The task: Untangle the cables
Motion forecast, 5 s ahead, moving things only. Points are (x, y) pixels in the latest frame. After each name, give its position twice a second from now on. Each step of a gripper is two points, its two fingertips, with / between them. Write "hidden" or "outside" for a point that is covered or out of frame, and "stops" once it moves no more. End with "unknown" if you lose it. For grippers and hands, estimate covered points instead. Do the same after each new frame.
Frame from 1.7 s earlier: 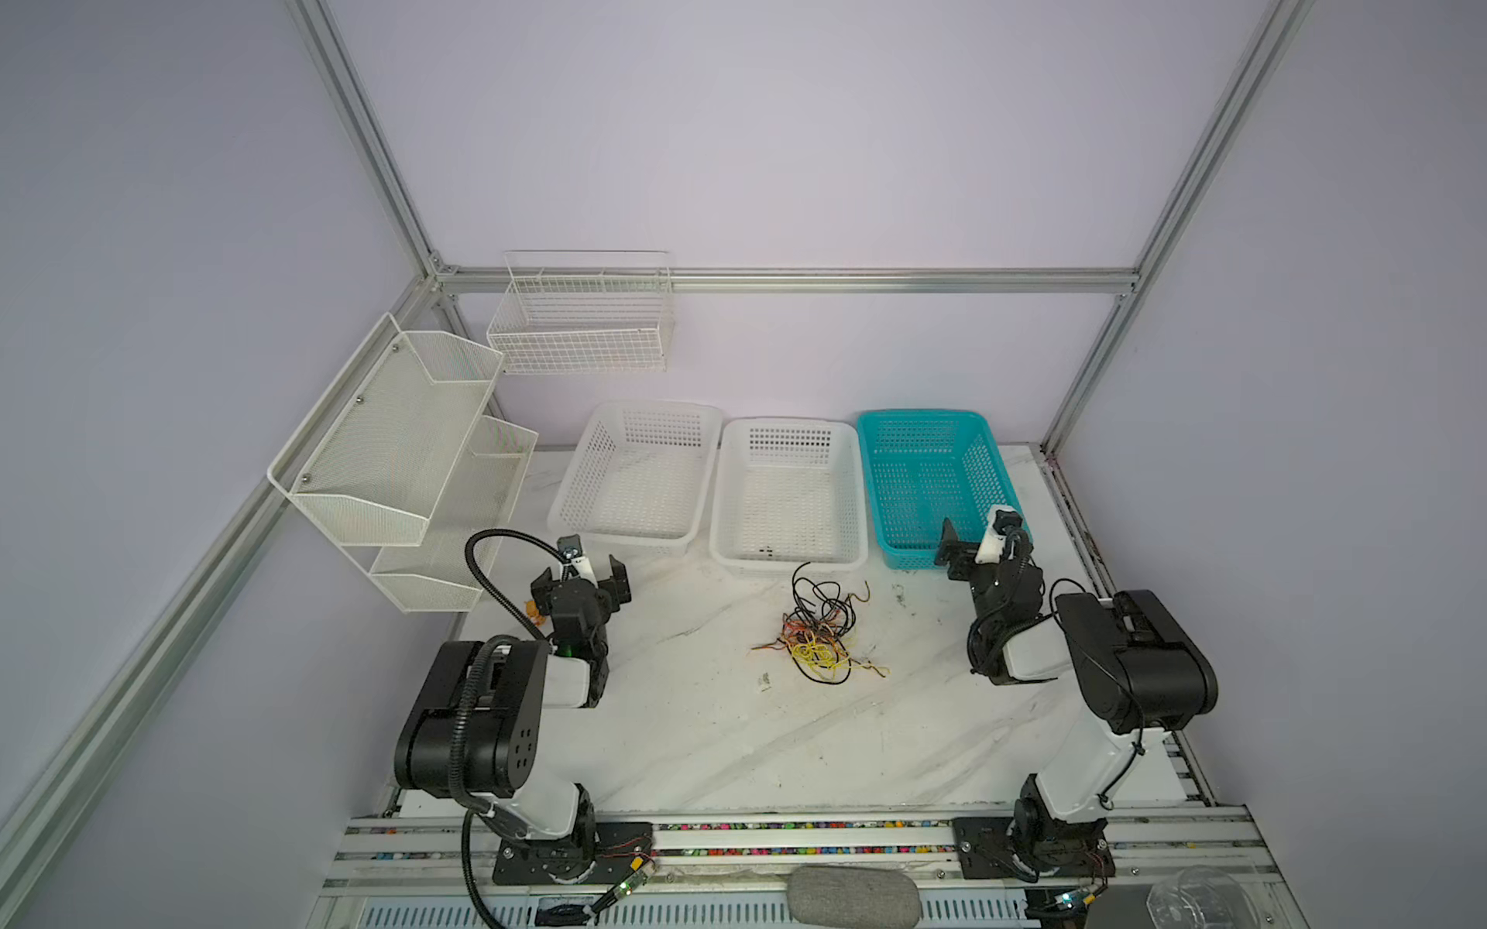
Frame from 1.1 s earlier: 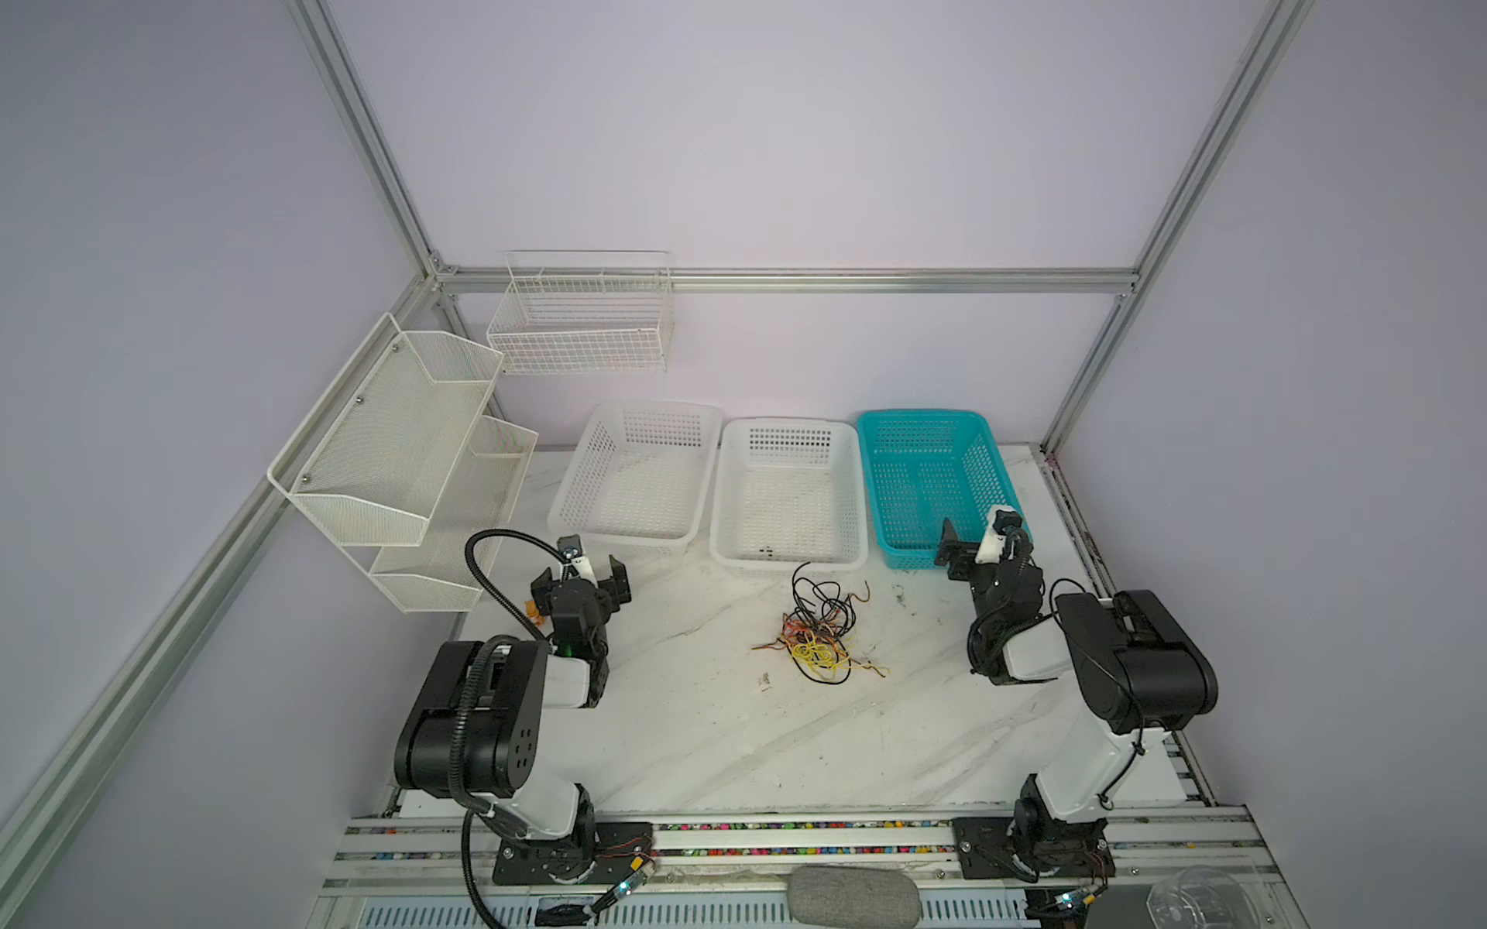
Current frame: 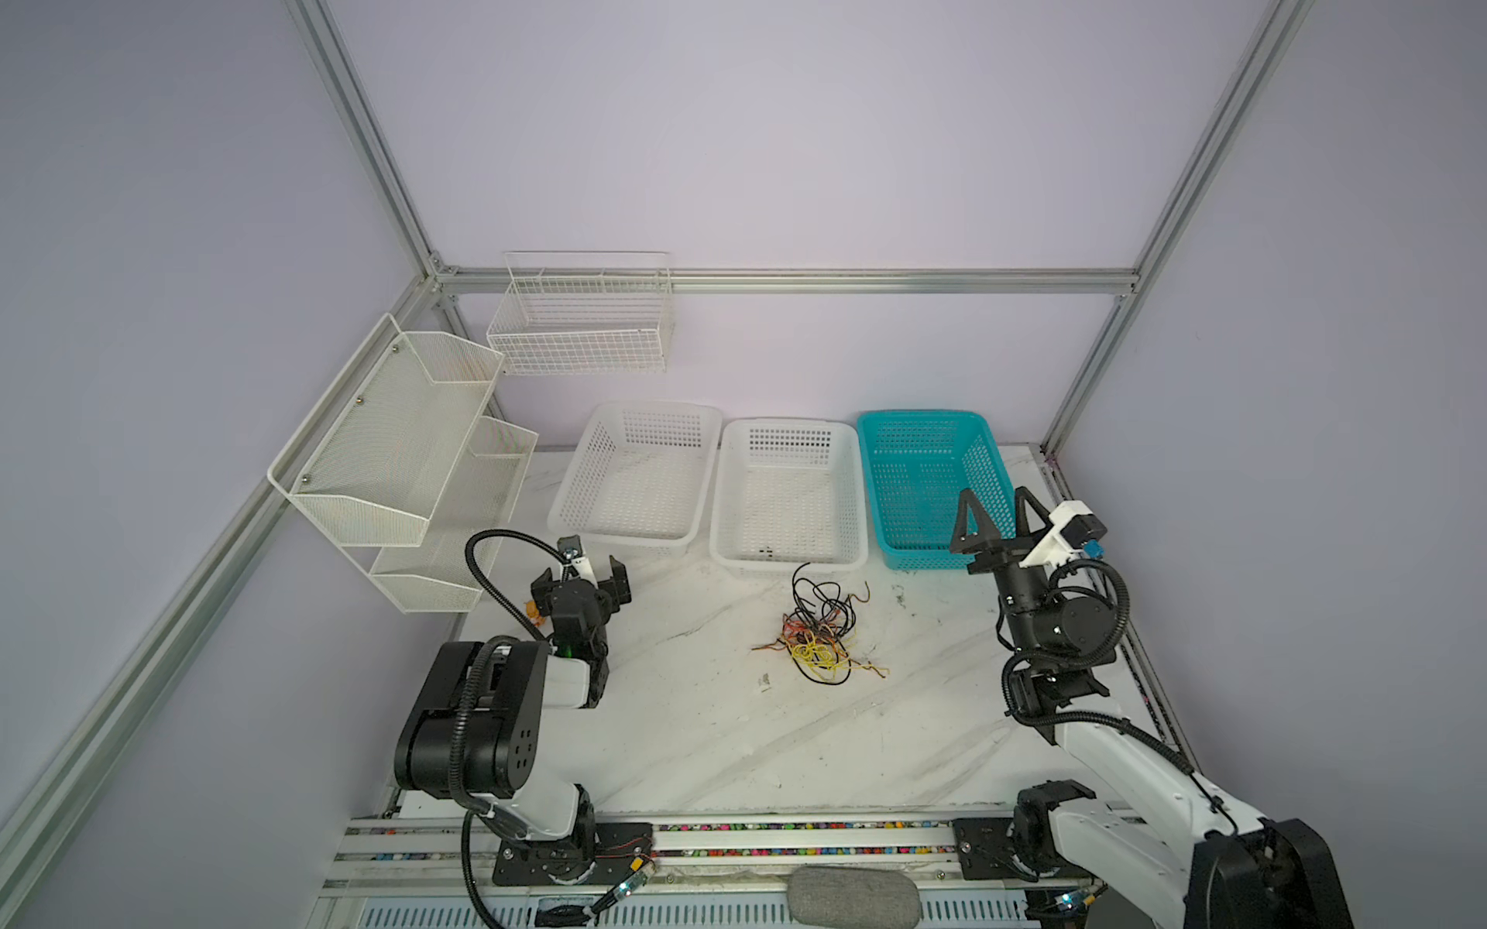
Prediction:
short black cable: (815, 602) (815, 602) (815, 602) (817, 603) (806, 612) (780, 622) (769, 625) (768, 629) (764, 641) stops
long black cable: (820, 636) (820, 636) (820, 636) (818, 639) (804, 649) (782, 655) (772, 650) (771, 650) (763, 659) (764, 666) (764, 671)
red cable: (811, 634) (811, 634) (811, 634) (804, 635) (788, 643) (774, 653) (767, 649) (764, 639) (755, 650) (755, 659) (755, 665)
yellow cable: (820, 655) (820, 655) (820, 655) (816, 657) (797, 667) (778, 681) (774, 687) (774, 688) (764, 703) (762, 713) (762, 720)
robot's left gripper: (553, 569)/(611, 558) (539, 558)/(601, 543) (571, 538)/(621, 516) (635, 594)/(674, 572) (696, 647)/(739, 627) (740, 673)/(773, 658) (750, 668)/(754, 666) (747, 664)/(751, 662) (735, 676)/(739, 675) stops
robot's right gripper: (966, 491)/(1018, 490) (915, 485)/(939, 498) (830, 554)/(862, 554) (821, 630)/(847, 626) (807, 651)/(809, 650) (785, 655)/(787, 653) (782, 660)/(784, 659) (799, 645)/(802, 644) (790, 614)/(807, 606) (765, 627)/(784, 619) (760, 629)/(780, 618)

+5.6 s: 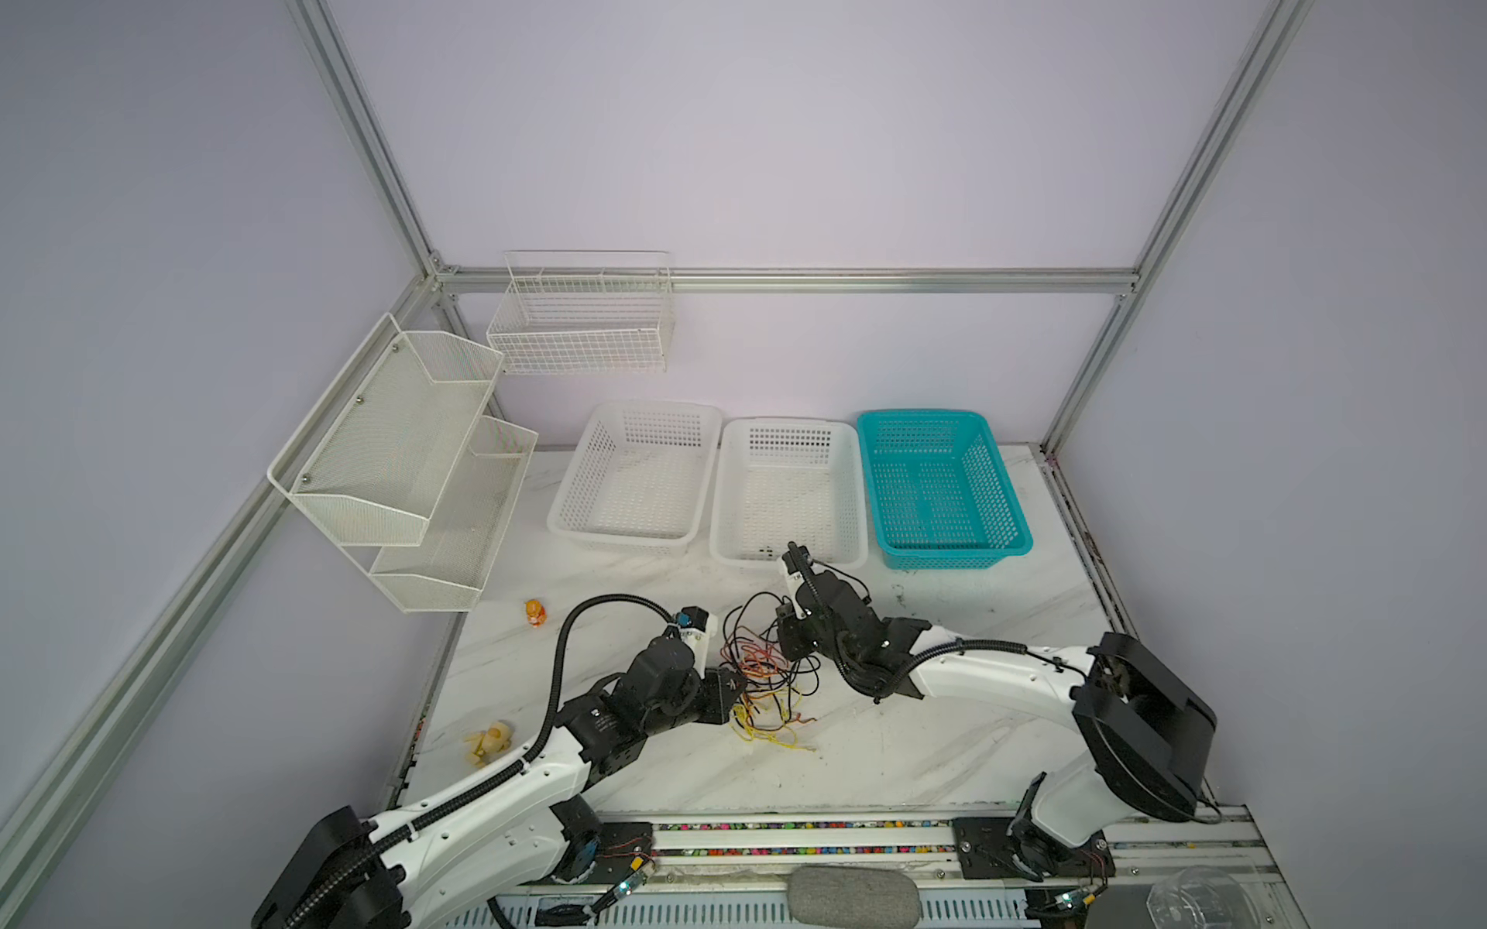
short black cable: (764, 641) (789, 614) (804, 604) (786, 622) (766, 640) (772, 636) (778, 632) (774, 632) (769, 634) (776, 630) (787, 625)
long black cable: (764, 669) (764, 657) (766, 649) (760, 656) (754, 664) (760, 660) (767, 657) (762, 655) (762, 657) (771, 651) (786, 643)
red cable: (757, 667) (751, 655) (747, 647) (746, 646) (747, 647) (750, 651) (753, 655) (750, 653) (753, 653) (758, 645) (767, 636)
yellow cable: (762, 720) (759, 713) (754, 706) (752, 705) (751, 706) (753, 704) (755, 701) (753, 697) (750, 694) (756, 683) (766, 667)
robot's left gripper: (741, 682)/(745, 682) (730, 683)/(734, 683) (728, 664)/(732, 664) (722, 672)/(726, 671) (725, 673)/(730, 673) (716, 667)/(750, 667) (712, 699)/(742, 690) (725, 705)/(739, 698) (731, 702)/(738, 698) (732, 699)/(733, 699) (703, 702)/(704, 701)
robot's right gripper: (779, 610)/(781, 609) (832, 559)/(834, 558) (871, 547)/(873, 547) (812, 621)/(836, 613) (783, 657)/(807, 650) (792, 654)/(794, 654) (792, 642)/(795, 641) (770, 665)/(780, 661) (770, 678)/(781, 673) (779, 667)/(780, 667) (814, 626)/(815, 625)

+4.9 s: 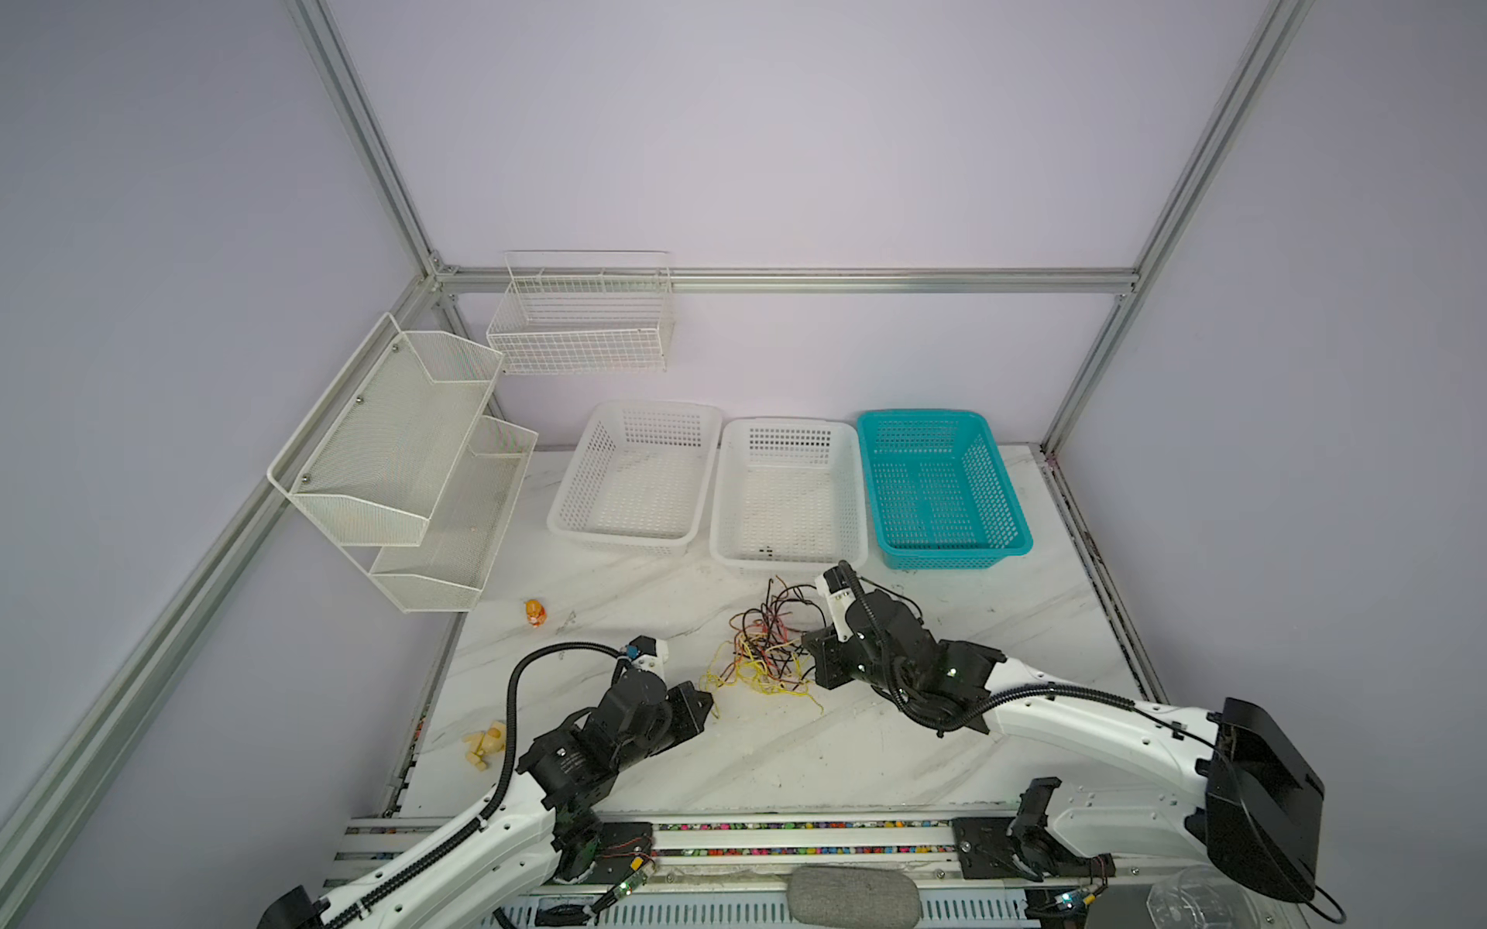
short black cable: (781, 627) (813, 618) (803, 622) (793, 626) (783, 629) (768, 624) (764, 621) (770, 624) (778, 629) (789, 644) (790, 651)
long black cable: (778, 646) (818, 632) (809, 640) (799, 649) (790, 657) (776, 652) (772, 649) (777, 654) (773, 670) (767, 685) (765, 687)
yellow cable: (760, 674) (790, 641) (779, 645) (768, 649) (757, 653) (750, 662) (755, 670) (759, 675) (749, 669) stops
robot's left gripper: (709, 700)/(711, 699) (678, 700)/(680, 700) (656, 675)/(658, 675) (668, 647)/(669, 646) (682, 633)/(683, 633) (670, 639)/(703, 632) (717, 671)/(751, 659) (749, 670)/(756, 667) (736, 669)/(737, 669) stops
robot's right gripper: (806, 638)/(807, 638) (880, 584)/(881, 584) (894, 600)/(895, 600) (838, 625)/(854, 623) (778, 633)/(794, 628) (760, 636)/(772, 633) (759, 640)/(773, 636) (761, 649)/(775, 645) (774, 648)/(776, 647) (771, 639)/(783, 635) (758, 646)/(773, 646)

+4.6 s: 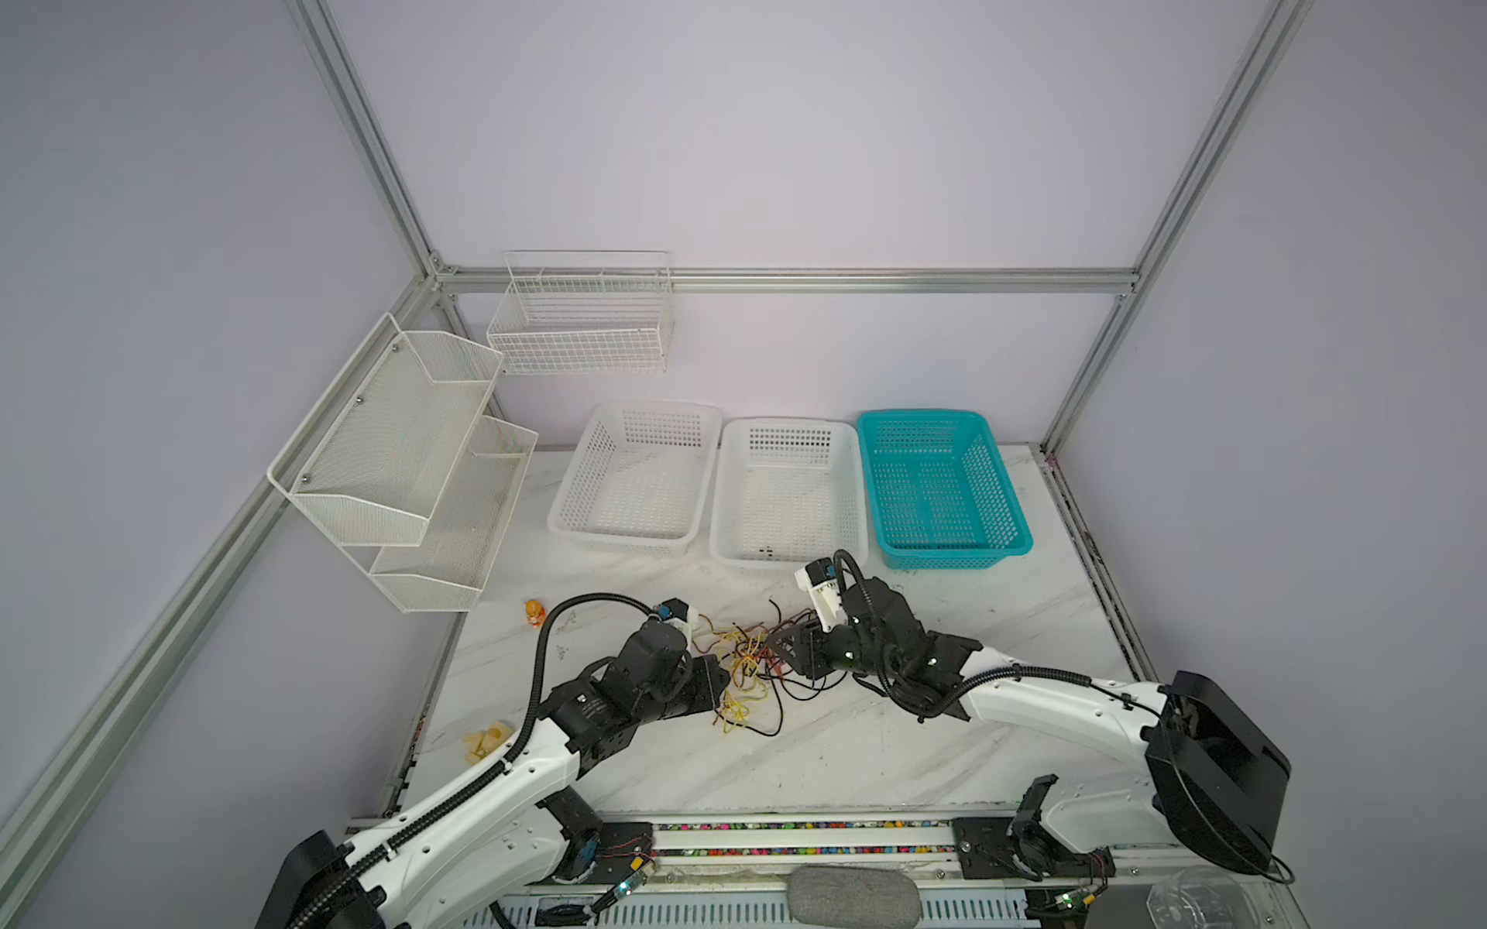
red cable: (762, 653) (759, 653) (756, 648) (769, 646) (783, 656) stops
yellow cable: (739, 671) (739, 671) (742, 667) (745, 659) (769, 662) stops
robot's left gripper: (727, 678)/(728, 678) (729, 678)/(730, 678) (731, 676)/(733, 675) (699, 662)/(700, 662) (661, 584)/(663, 584) (717, 618)/(739, 617) (760, 675)/(782, 676) (743, 681)/(777, 685) (731, 664)/(770, 673) (752, 681)/(771, 685) (755, 675)/(757, 676)
robot's right gripper: (768, 642)/(781, 636) (759, 645)/(774, 645) (754, 637)/(757, 637) (792, 626)/(794, 626) (829, 652)/(831, 652) (823, 641)/(825, 641) stops

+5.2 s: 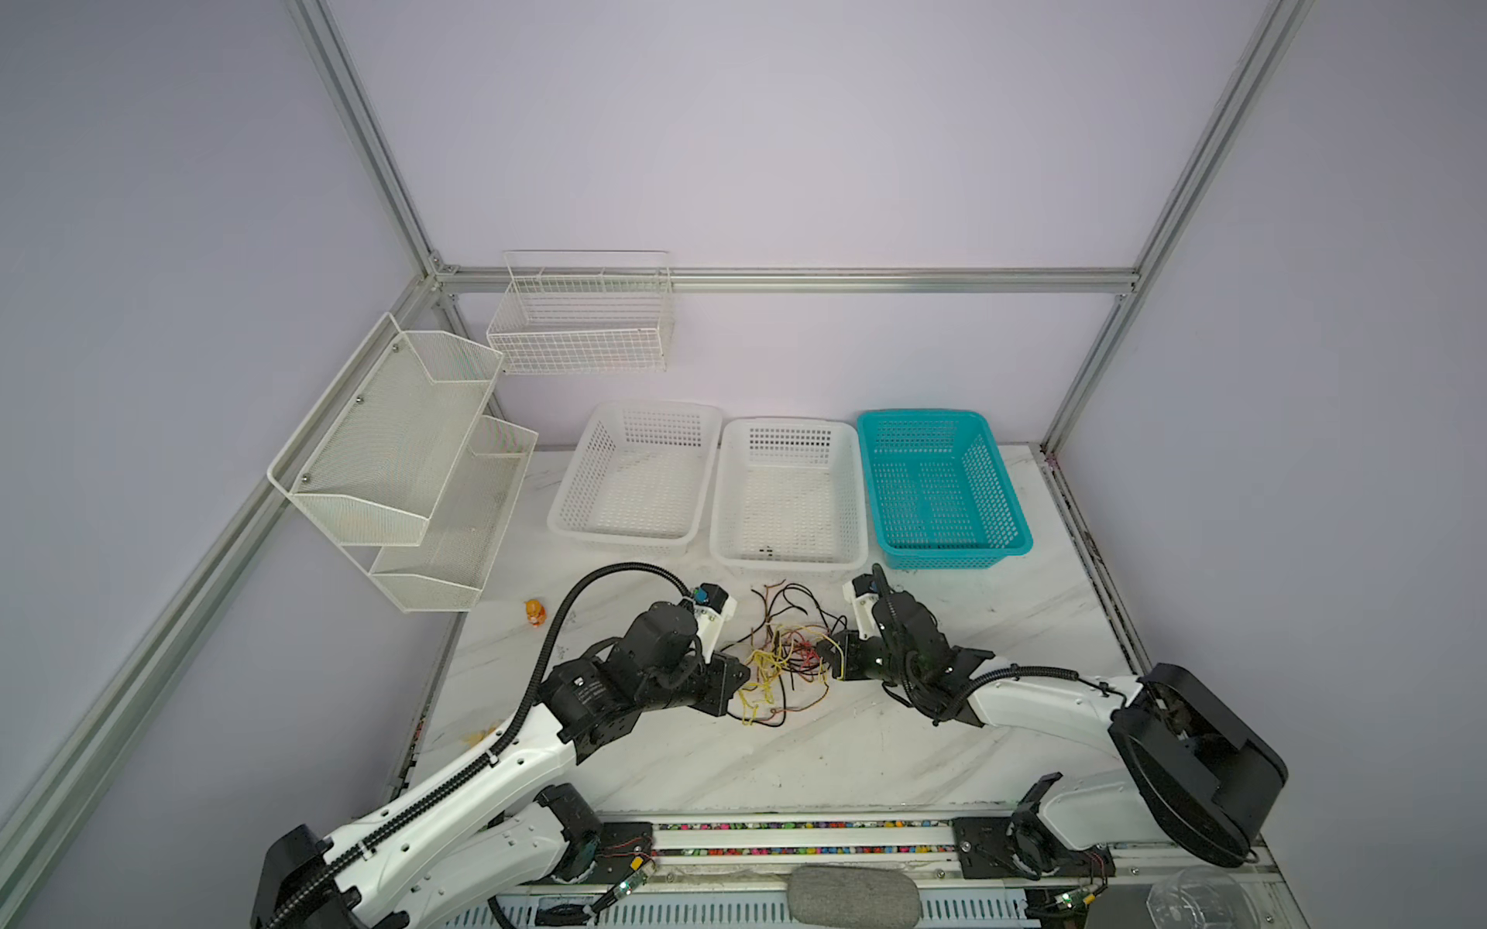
short black cable: (792, 632) (769, 660) (757, 655) (760, 656) (762, 657) (762, 657) (750, 623) (745, 576) (756, 517) (771, 482) (788, 491)
long black cable: (774, 674) (741, 683) (741, 678) (742, 679) (743, 680) (743, 680) (747, 684) stops
yellow cable: (771, 667) (753, 641) (757, 632) (759, 632) (759, 632) (758, 634) (755, 638) (753, 642) stops
robot's left gripper: (747, 673)/(748, 674) (724, 617)/(726, 617) (672, 547)/(673, 547) (725, 599)/(749, 605) (723, 664)/(757, 664) (701, 656)/(743, 653) (694, 659)/(736, 655) (717, 664)/(755, 660) (730, 673)/(768, 668) (736, 680)/(771, 676) (725, 674)/(761, 670)
robot's right gripper: (820, 646)/(822, 646) (814, 645)/(816, 645) (829, 646)/(830, 647) (823, 621)/(842, 619) (782, 673)/(799, 658) (760, 713)/(778, 691) (756, 668)/(758, 666) (734, 581)/(736, 579) (758, 485)/(760, 483) (760, 448)/(762, 446) (781, 399)/(783, 399)

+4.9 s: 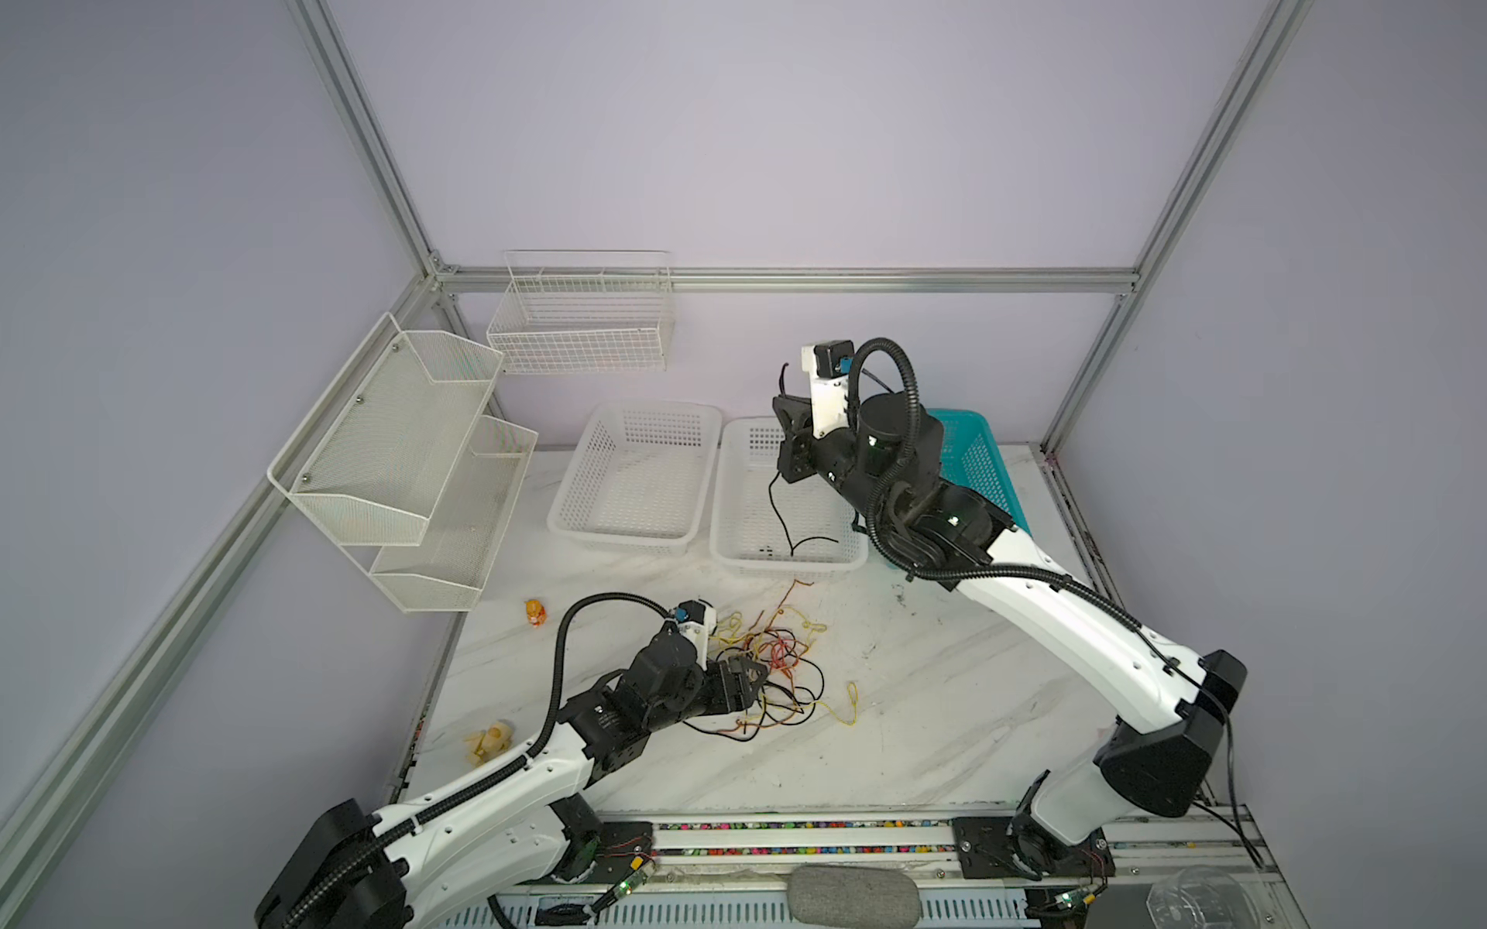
short black cable: (788, 485) (788, 507) (790, 522) stops
robot's left gripper: (731, 676)/(766, 672) (712, 673)/(749, 668) (697, 676)/(737, 671) (683, 673)/(725, 668) (684, 676)/(727, 671) (696, 678)/(737, 673) (717, 679)/(757, 674) (725, 680)/(764, 675) (726, 660)/(761, 658) (719, 655)/(753, 652) (740, 661)/(773, 658)
robot's right gripper: (772, 403)/(775, 402) (778, 425)/(781, 425) (774, 476)/(793, 474) (763, 584)/(784, 574) (801, 684)/(823, 674) (811, 725)/(834, 715) (809, 700)/(810, 699) (818, 648)/(819, 648) (812, 660)/(813, 660) (829, 682)/(831, 681) (834, 679)/(836, 678)

